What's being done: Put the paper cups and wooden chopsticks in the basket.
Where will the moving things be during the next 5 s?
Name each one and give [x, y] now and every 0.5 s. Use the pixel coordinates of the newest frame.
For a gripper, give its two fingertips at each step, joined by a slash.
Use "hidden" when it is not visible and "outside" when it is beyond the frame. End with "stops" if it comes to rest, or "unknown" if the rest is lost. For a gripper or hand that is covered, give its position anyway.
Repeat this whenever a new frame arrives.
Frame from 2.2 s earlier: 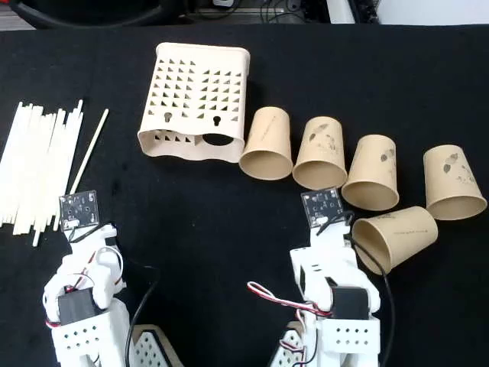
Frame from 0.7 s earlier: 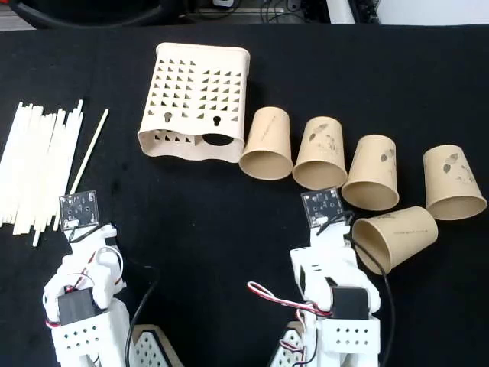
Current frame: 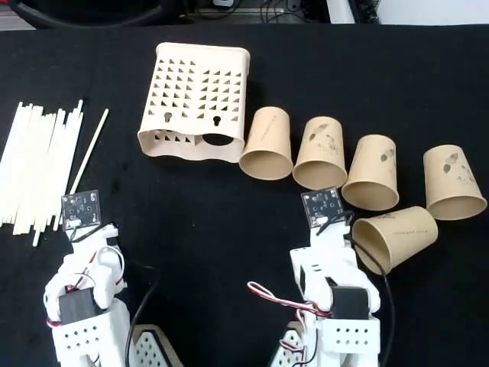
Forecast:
beige perforated plastic basket: [195, 103] [195, 103] [195, 103] [195, 103] [195, 103] [194, 103] [191, 103] [190, 102] [191, 101] [185, 110] [174, 124]
left gripper: [98, 246]/[104, 245] [95, 235]/[102, 233] [88, 188]/[100, 185] [110, 170]/[142, 161] [121, 161]/[152, 154] [127, 147]/[151, 142] [125, 143]/[144, 137] [116, 148]/[145, 144] [127, 137]/[147, 133] [126, 135]/[138, 132] [114, 142]/[122, 141]
right gripper: [318, 240]/[324, 239] [318, 240]/[324, 239] [315, 241]/[321, 239] [305, 242]/[311, 240] [309, 241]/[315, 239] stops

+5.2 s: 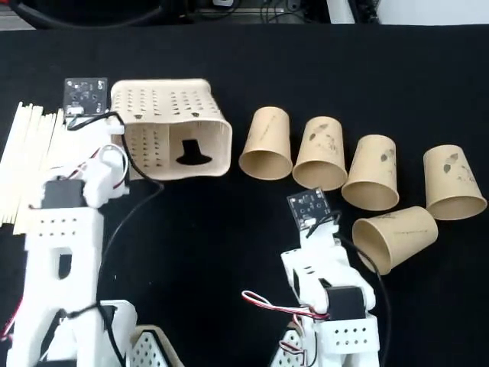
beige perforated plastic basket: [170, 130] [164, 165] [164, 141] [176, 131] [176, 132] stops
left gripper: [109, 145]/[115, 144] [103, 153]/[110, 153] [105, 123]/[111, 122] [116, 113]/[124, 112] [79, 119]/[107, 118] [32, 153]/[78, 145] [54, 206]/[89, 196] [75, 217]/[102, 209] [81, 220]/[105, 212] stops
right gripper: [309, 241]/[316, 239] [309, 241]/[316, 239] [309, 241]/[316, 239] [309, 241]/[316, 239] [309, 240]/[315, 238] [306, 239]/[314, 235] [305, 229]/[327, 200] [289, 202]/[312, 165] [280, 174]/[307, 137] [278, 158]/[294, 140] [280, 148]/[288, 139]

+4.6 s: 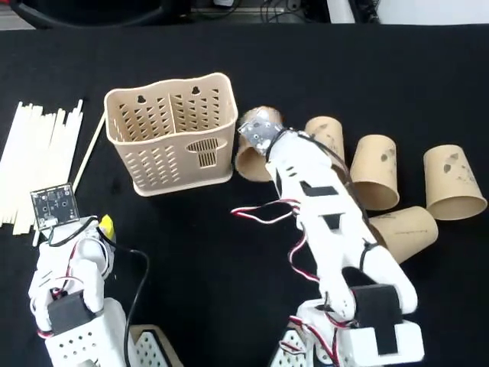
brown paper cup: [261, 145] [264, 140] [276, 126] [235, 132] [213, 118] [210, 105] [197, 107] [197, 109] [200, 112] stops
right gripper: [278, 156]/[290, 142] [280, 146]/[288, 138] [295, 121]/[302, 114] [254, 116]/[262, 109] [234, 106]/[241, 100] [229, 98]/[237, 92] [213, 93]/[222, 85] [211, 88]/[235, 64] [246, 92]/[282, 57] [311, 121]/[341, 88] [325, 175]/[343, 134]

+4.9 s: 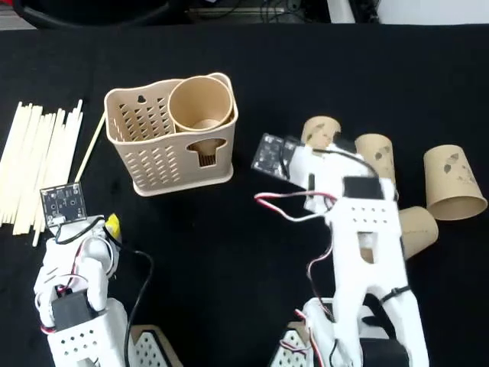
brown paper cup: [321, 154] [321, 154] [317, 159] [313, 163] [302, 140] [247, 116] [224, 111] [212, 112] [211, 113] [212, 101] [204, 100]
right gripper: [324, 176]/[338, 137] [332, 170]/[363, 124] [328, 167]/[344, 145] [324, 164]/[331, 158] [319, 138]/[325, 131] [268, 122]/[275, 114] [247, 117]/[254, 110] [232, 110]/[239, 103] [230, 106]/[237, 98] [231, 94]/[239, 87] [225, 85]/[241, 70]

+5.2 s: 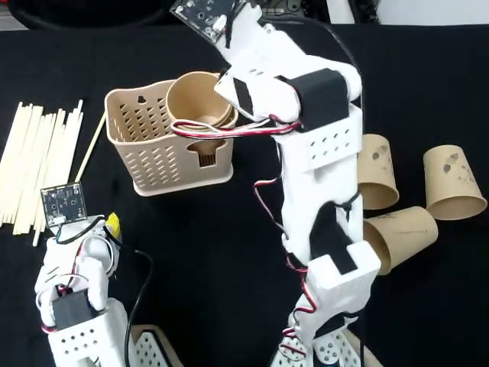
brown paper cup: [371, 174] [371, 174] [371, 174] [370, 175] [359, 174] [315, 144] [272, 114] [240, 97] [216, 88] [193, 80] [195, 85]
right gripper: [222, 83]/[242, 63] [300, 103]/[313, 69] [359, 193]/[380, 161] [360, 201]/[370, 168] [358, 187]/[365, 164] [325, 148]/[331, 128] [291, 109]/[298, 92] [263, 86]/[269, 72] [238, 75]/[244, 61] [212, 63]/[218, 50] [213, 72]/[220, 61]

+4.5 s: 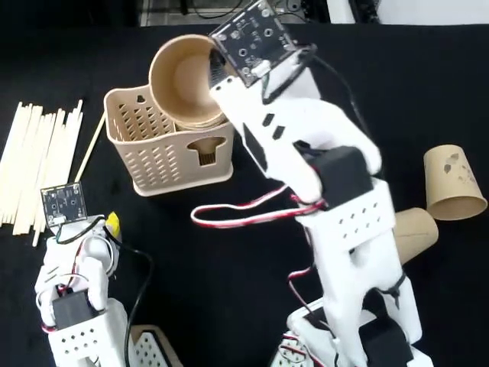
brown paper cup: [193, 80] [195, 85] [197, 91] [199, 99] stops
brown paper cup: [394, 239] [394, 239] [394, 239] [394, 239] [395, 240] [397, 244] [400, 249] [400, 247] [400, 246] [401, 243] [395, 234]
right gripper: [212, 63]/[218, 50] [213, 72]/[220, 61] [226, 87]/[238, 73] [290, 122]/[315, 88] [392, 186]/[421, 165] [395, 212]/[423, 192] [399, 222]/[429, 201] [395, 239]/[427, 221] [391, 257]/[425, 240] [392, 255]/[421, 241] [396, 237]/[418, 224]

